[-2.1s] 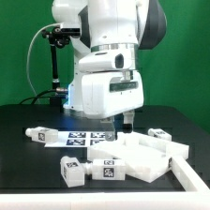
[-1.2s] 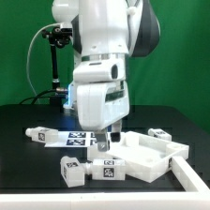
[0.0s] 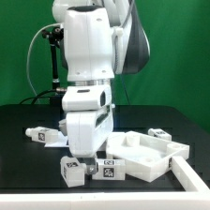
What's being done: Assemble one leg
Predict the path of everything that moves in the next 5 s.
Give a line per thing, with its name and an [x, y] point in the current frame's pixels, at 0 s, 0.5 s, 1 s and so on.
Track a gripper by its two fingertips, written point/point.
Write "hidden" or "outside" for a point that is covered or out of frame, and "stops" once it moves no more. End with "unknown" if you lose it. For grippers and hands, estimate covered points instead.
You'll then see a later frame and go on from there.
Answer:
white tagged table leg: [106, 170] [105, 169] [95, 161] [78, 141] [77, 132] [63, 135] [36, 141] [35, 144] [34, 147] [34, 149] [34, 149]
white tagged table leg: [72, 171] [72, 171] [66, 172] [54, 174] stops
gripper: [92, 172]/[99, 161] [94, 174]/[100, 165] [81, 170]/[85, 165] [63, 137]/[69, 135] [66, 133]/[73, 131] [39, 134]/[49, 132] [25, 139]/[35, 137] [20, 146]/[31, 144] [22, 148]/[34, 146] [27, 134]/[53, 130] [51, 138]/[74, 131]

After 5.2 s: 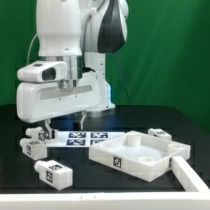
white square tabletop: [140, 155] [140, 155] [140, 155] [140, 155] [136, 153] [126, 151] [115, 155] [118, 161] [120, 163] [142, 175] [143, 176]
gripper: [51, 138]/[74, 131] [90, 143]/[112, 136] [96, 160]/[116, 152] [101, 158]/[110, 154] [102, 155]/[104, 154] [84, 149]/[85, 148] [77, 153]/[79, 152] [74, 154]/[76, 154] [76, 155]/[78, 154] [93, 164]/[96, 164] [91, 165]/[94, 165]

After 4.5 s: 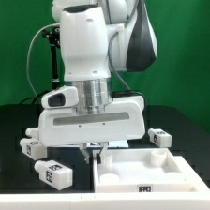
white square tabletop: [142, 175] [143, 176] [144, 177] stops
gripper: [93, 164]/[96, 164] [91, 165]/[94, 165] [94, 169]/[97, 169] [93, 169]/[97, 169] [84, 161]/[116, 160] [109, 137]/[142, 135] [122, 132]/[154, 130] [160, 123]/[188, 124] [152, 125]/[180, 127] [152, 123]/[181, 125] [154, 129]/[182, 131]

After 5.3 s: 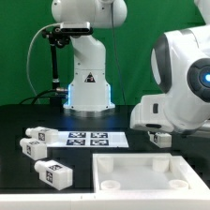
white tagged table leg: [160, 138] [160, 138] [160, 138] [157, 135] [153, 128] [156, 120] [160, 113] [170, 112] [190, 123] [177, 128] [173, 132]
gripper: [157, 133]/[183, 135] [154, 134]/[181, 136] [152, 138]/[172, 140] [156, 138]/[168, 140] [148, 129]/[161, 129] [150, 128]/[164, 128] [157, 95]/[172, 94] [165, 104]/[181, 103] [181, 107]/[198, 104] [166, 111]/[183, 109] [165, 113]/[182, 111]

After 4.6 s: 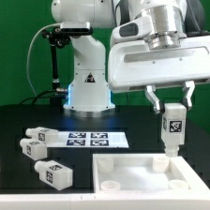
white tagged table leg: [174, 129] [172, 133] [173, 143] [174, 153] [178, 157] [182, 162] [182, 164] [181, 165] [181, 165] [180, 165] [179, 164]
gripper: [165, 111]/[182, 109] [164, 116]/[181, 114] [169, 131]/[186, 129] [166, 135]/[183, 134] [173, 139]/[190, 137] [174, 145]/[191, 143] [173, 148]/[190, 146] [170, 149]/[192, 146] [169, 151]/[208, 146] [152, 157]/[191, 154] [163, 157]/[181, 156]

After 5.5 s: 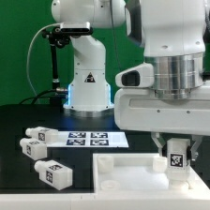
white tagged table leg: [178, 163] [179, 164] [179, 165] [179, 165] [180, 165] stops
gripper: [169, 156]/[187, 158] [171, 158]/[184, 162] [167, 154]/[197, 161] [170, 151]/[207, 158] [171, 153]/outside [167, 154]/[208, 156] [168, 156]/[208, 155] [172, 157]/[203, 155] [175, 156]/[194, 157] [174, 155]/[188, 160] [166, 154]/[196, 160]

